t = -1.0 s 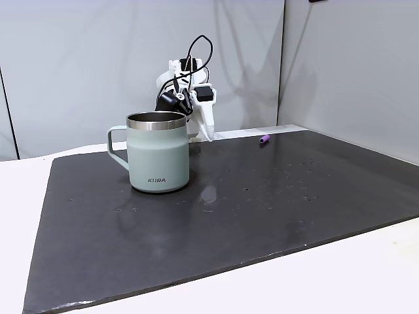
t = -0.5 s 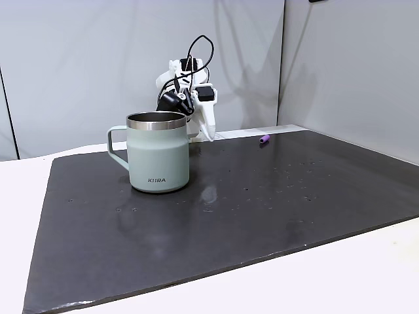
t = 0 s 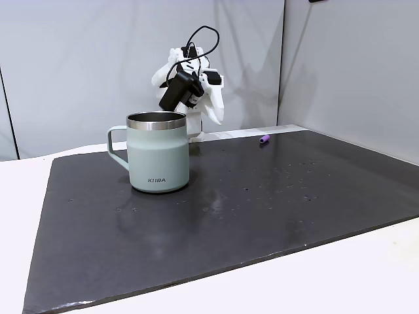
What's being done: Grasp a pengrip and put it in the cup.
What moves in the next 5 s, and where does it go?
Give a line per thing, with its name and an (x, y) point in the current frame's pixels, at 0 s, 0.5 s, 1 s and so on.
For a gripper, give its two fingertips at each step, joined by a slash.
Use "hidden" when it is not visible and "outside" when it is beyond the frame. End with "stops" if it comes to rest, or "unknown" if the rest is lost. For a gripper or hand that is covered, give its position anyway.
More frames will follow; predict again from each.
purple pengrip: (264, 139) (264, 139) (264, 139) (264, 139) (264, 139) (264, 139) (264, 139) (261, 138) (255, 136) (240, 121) (214, 100)
white robot gripper: (219, 124)/(221, 124) (239, 94)/(243, 94) (256, 92)/(265, 90) (264, 108)/(284, 107) (261, 119)/(283, 120) (259, 132)/(282, 136) (259, 138)/(279, 141) (258, 139)/(266, 140) (253, 137)/(258, 138) (238, 121)/(244, 123) (214, 100)/(220, 101)

